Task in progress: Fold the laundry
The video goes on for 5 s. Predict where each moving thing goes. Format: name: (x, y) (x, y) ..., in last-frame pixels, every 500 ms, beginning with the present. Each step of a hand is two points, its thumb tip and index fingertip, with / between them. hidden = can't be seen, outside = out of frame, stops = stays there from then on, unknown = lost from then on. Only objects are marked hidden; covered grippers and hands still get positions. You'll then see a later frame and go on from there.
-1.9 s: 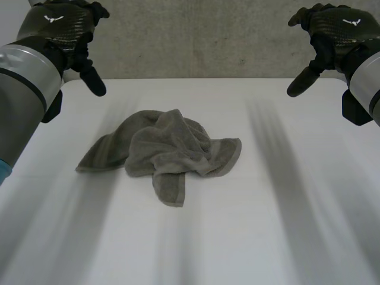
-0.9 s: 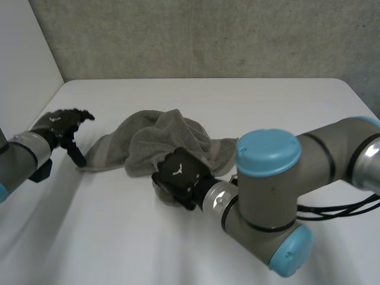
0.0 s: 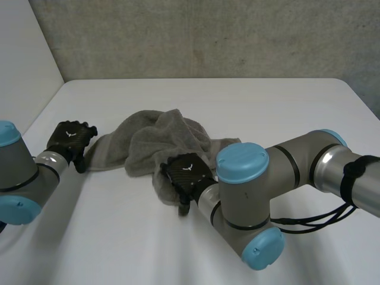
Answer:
gray towel: (161, 150) (162, 149) (164, 144) (170, 140) (179, 141) (167, 139) (165, 136) (177, 136) (198, 161) (206, 173) (199, 164)
left hand: (81, 170)/(96, 133) (82, 166)/(94, 137) (83, 167)/(95, 137) (90, 169)/(102, 138) (98, 159)/(109, 140) (83, 123)/(92, 107) (78, 118)/(86, 101) (77, 126)/(86, 108) (92, 147)/(102, 128) (99, 115)/(108, 97) (97, 98)/(102, 80)
right hand: (183, 213)/(162, 168) (183, 201)/(164, 162) (189, 192)/(176, 151) (226, 174)/(219, 134) (264, 163)/(259, 126) (203, 164)/(188, 132) (203, 154)/(192, 129) (252, 131)/(239, 117) (299, 160)/(279, 143) (289, 178)/(260, 131) (212, 234)/(192, 180)

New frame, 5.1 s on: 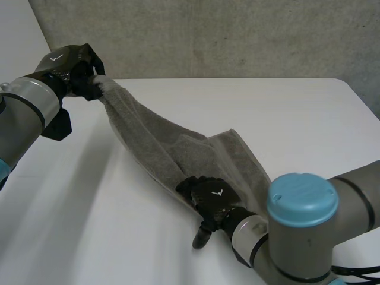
gray towel: (198, 163) (190, 156) (186, 154) (195, 149) (205, 144) (206, 144) (194, 151) (183, 158) (183, 165) (189, 165) (190, 166)
left hand: (96, 95)/(101, 77) (90, 89)/(93, 72) (81, 93)/(84, 75) (79, 100)/(83, 84) (77, 108)/(82, 93) (76, 123)/(81, 109) (75, 150)/(80, 136) (74, 176)/(78, 163) (73, 189)/(78, 138) (91, 206)/(117, 163) (90, 208)/(111, 180)
right hand: (197, 245)/(178, 189) (243, 206)/(236, 185) (271, 211)/(263, 189) (285, 164)/(274, 145) (298, 117)/(285, 100) (301, 106)/(286, 90) (289, 147)/(270, 130) (278, 189)/(255, 170) (294, 182)/(279, 163) (305, 176)/(294, 160) (305, 176)/(294, 160)

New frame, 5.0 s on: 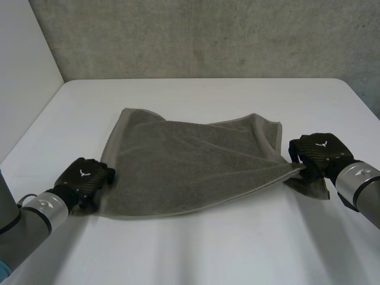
gray towel: (190, 166) (195, 166) (200, 181) (200, 145) (181, 34) (184, 156) (193, 168) (202, 171) (204, 168) stops
left hand: (90, 208)/(111, 180) (80, 197)/(96, 180) (71, 192)/(88, 177) (71, 140)/(86, 124) (40, 46)/(47, 21) (65, 170)/(78, 154) (62, 181)/(77, 164) (82, 158)/(94, 143) (92, 150)/(102, 135) (90, 147)/(100, 112) (78, 141)/(88, 116)
right hand: (305, 176)/(294, 160) (308, 185)/(295, 169) (323, 205)/(302, 190) (323, 142)/(304, 124) (325, 42)/(315, 15) (302, 187)/(281, 167) (321, 193)/(300, 175) (315, 165)/(299, 151) (302, 154)/(292, 140) (309, 145)/(296, 109) (312, 148)/(296, 106)

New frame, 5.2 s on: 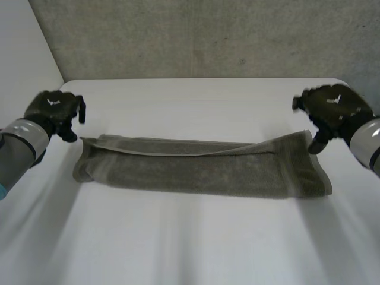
gray towel: (205, 167) (204, 166) (203, 165) (205, 164) (221, 164) (237, 164) (244, 165) (215, 167) (214, 167) (216, 167) (204, 163)
left hand: (72, 138)/(82, 121) (79, 145)/(91, 117) (85, 152)/(99, 113) (90, 158)/(106, 109) (90, 156)/(106, 107) (90, 154)/(105, 104) (91, 153)/(105, 103) (92, 155)/(107, 105) (111, 161)/(128, 109) (128, 157)/(146, 102) (119, 104)/(124, 35)
right hand: (313, 150)/(295, 107) (314, 162)/(295, 125) (316, 173)/(294, 142) (316, 178)/(293, 151) (309, 151)/(289, 126) (302, 124)/(284, 101) (274, 117)/(259, 97) (162, 191)/(148, 176) (229, 181)/(203, 147) (286, 180)/(270, 157) (216, 175)/(200, 154)

